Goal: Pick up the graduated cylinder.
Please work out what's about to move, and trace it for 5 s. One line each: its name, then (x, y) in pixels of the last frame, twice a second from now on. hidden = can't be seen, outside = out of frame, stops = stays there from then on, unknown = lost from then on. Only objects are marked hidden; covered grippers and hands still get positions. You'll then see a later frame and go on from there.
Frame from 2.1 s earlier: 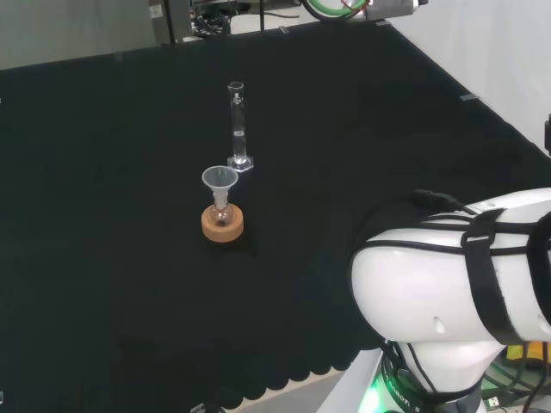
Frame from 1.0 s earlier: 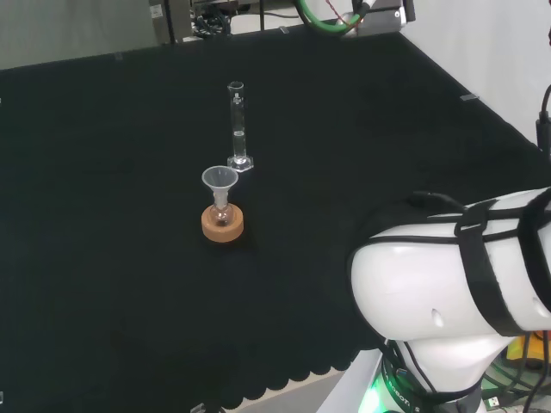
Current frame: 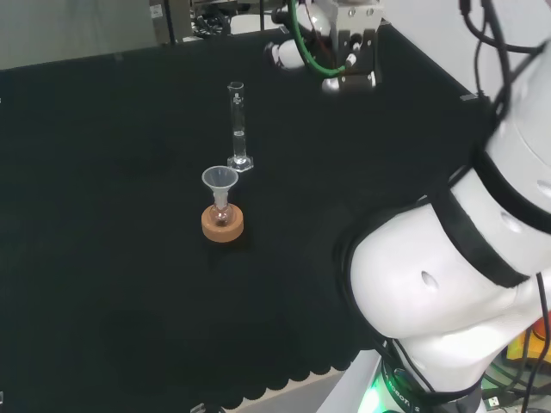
robot's hand: (277, 33) (286, 66) (276, 79) (272, 101) (263, 114) (255, 119) (249, 121) (240, 120) (237, 121) (234, 123) (230, 125)

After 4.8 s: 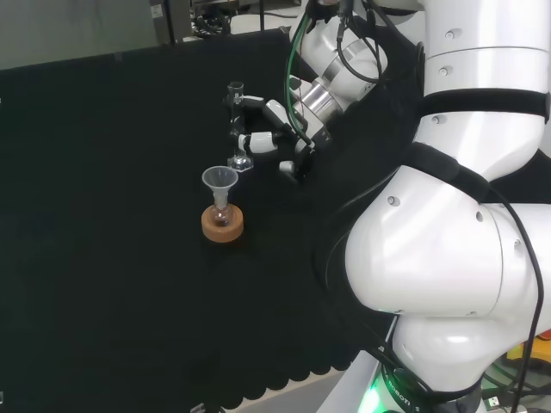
clear glass graduated cylinder: (238, 128) (238, 128) (238, 128) (238, 128) (238, 128) (238, 128) (242, 127) (244, 126) (241, 119) (253, 118) (265, 118)
robot's hand: (231, 124) (231, 126) (230, 125) (230, 123) (231, 125) (231, 126) (230, 124) (232, 127) (230, 121) (235, 119) (249, 119)

